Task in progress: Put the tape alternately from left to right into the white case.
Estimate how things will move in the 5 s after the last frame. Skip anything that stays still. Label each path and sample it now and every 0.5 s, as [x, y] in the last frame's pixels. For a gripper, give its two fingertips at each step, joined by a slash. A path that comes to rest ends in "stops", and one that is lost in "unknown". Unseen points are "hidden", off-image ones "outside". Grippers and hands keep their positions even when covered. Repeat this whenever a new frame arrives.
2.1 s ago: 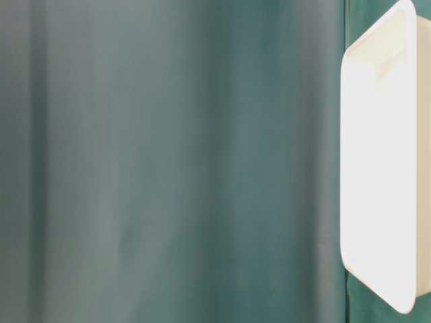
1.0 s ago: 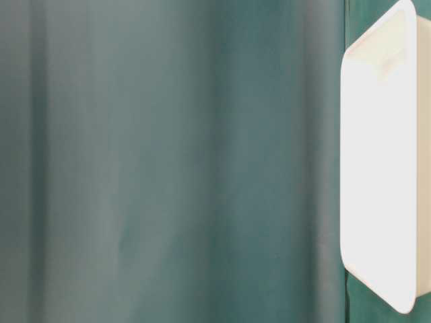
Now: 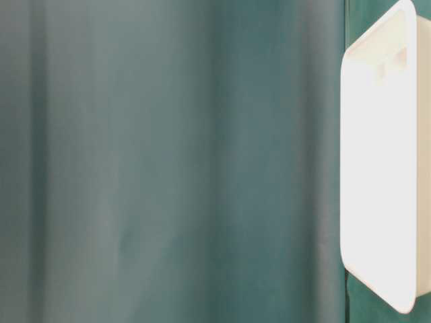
left gripper: outside outside [275, 43]/[291, 18] [316, 60]/[337, 38] [337, 70]/[364, 51] [345, 64]/[373, 43] [365, 44]/[395, 19] [386, 15]/[416, 0] outside outside outside
right gripper: outside outside [342, 281]/[370, 309] [350, 280]/[380, 309] [352, 281]/[382, 310] [352, 281]/[383, 310] [352, 281]/[383, 310] [353, 282]/[383, 310] [354, 282]/[383, 309] [354, 282]/[383, 309] [357, 282]/[386, 309]

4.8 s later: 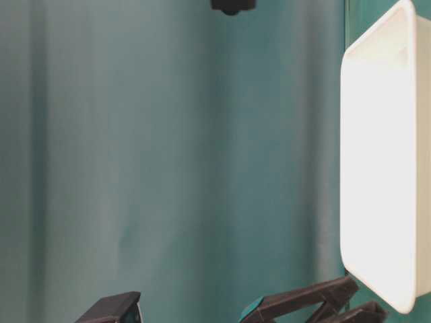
teal tape roll: hidden hidden hidden hidden [400, 7] [373, 27] [338, 66] [335, 79] [341, 85] [349, 90] [366, 93]
left gripper: outside outside outside outside [380, 7]/[389, 0] [356, 29]/[364, 21] [325, 66]/[332, 61] [325, 79]/[331, 75] [332, 85]/[338, 81] [339, 91]/[343, 88] [342, 94]/[347, 92]
right gripper: [355, 282]/[384, 309] [360, 283]/[390, 310] [365, 284]/[395, 311] [366, 287]/[399, 314] [366, 287]/[399, 314] [369, 289]/[401, 317] stops

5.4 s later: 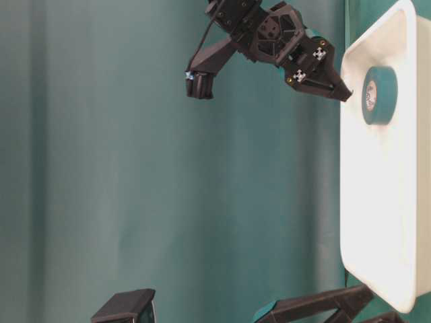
left gripper: [344, 97]/[349, 96] [319, 110]/[326, 110] [300, 101]/[324, 98] [312, 92]/[340, 80] [324, 83]/[356, 62] [340, 77]/[376, 49] [357, 73]/[398, 41] [375, 69]/[421, 32] [378, 69]/[425, 30] stops

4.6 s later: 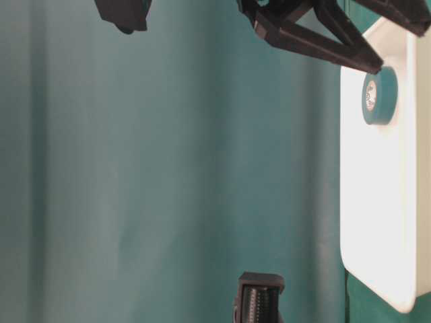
black tape roll: hidden hidden [423, 292] [400, 277] [345, 223] [345, 161] [348, 118] [360, 106] [378, 98] [395, 89] [406, 84]
right gripper: outside outside [426, 305]/[429, 312] [399, 287]/[409, 294] [349, 220]/[360, 224] [351, 156]/[361, 157] [355, 112]/[366, 111] [357, 111]/[371, 110] [346, 126]/[370, 126] [335, 140]/[368, 142] [336, 160]/[375, 164]

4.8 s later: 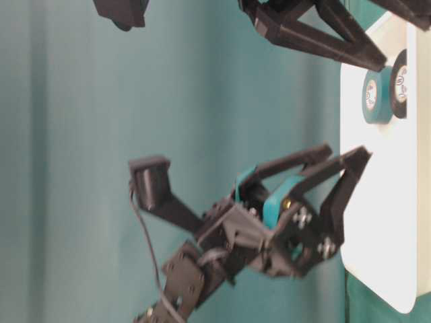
left gripper: [383, 66]/[430, 25] [383, 66]/[430, 25] [383, 66]/[430, 25] [383, 78]/[430, 35] [409, 125]/[430, 83] [429, 192]/[430, 157] outside outside outside [430, 222]/[430, 212] [420, 199]/[429, 188]
right gripper: [328, 149]/[367, 152] [347, 176]/[387, 183] [367, 203]/[407, 214] [378, 217]/[419, 230] [390, 229]/[427, 244] [399, 242]/[430, 259] [404, 252]/[430, 271] [404, 256]/[430, 277] [405, 258]/[430, 279] [407, 260]/[430, 282] [413, 264]/[430, 288]

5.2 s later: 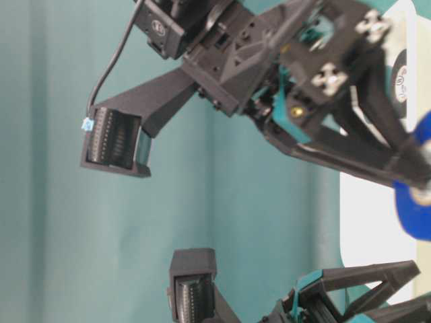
blue tape roll: [424, 178] [367, 169] [339, 161] [353, 158] [355, 158] [387, 161] [397, 161] stops
left gripper: [412, 184]/[427, 173] [354, 172]/[364, 165] [326, 161]/[333, 158] [341, 157]/[347, 155] [343, 158]/[349, 156] [346, 162]/[353, 161] [347, 164]/[353, 163] [336, 146]/[342, 145] [325, 109]/[337, 107] [338, 67]/[364, 59] [363, 38]/[395, 18]

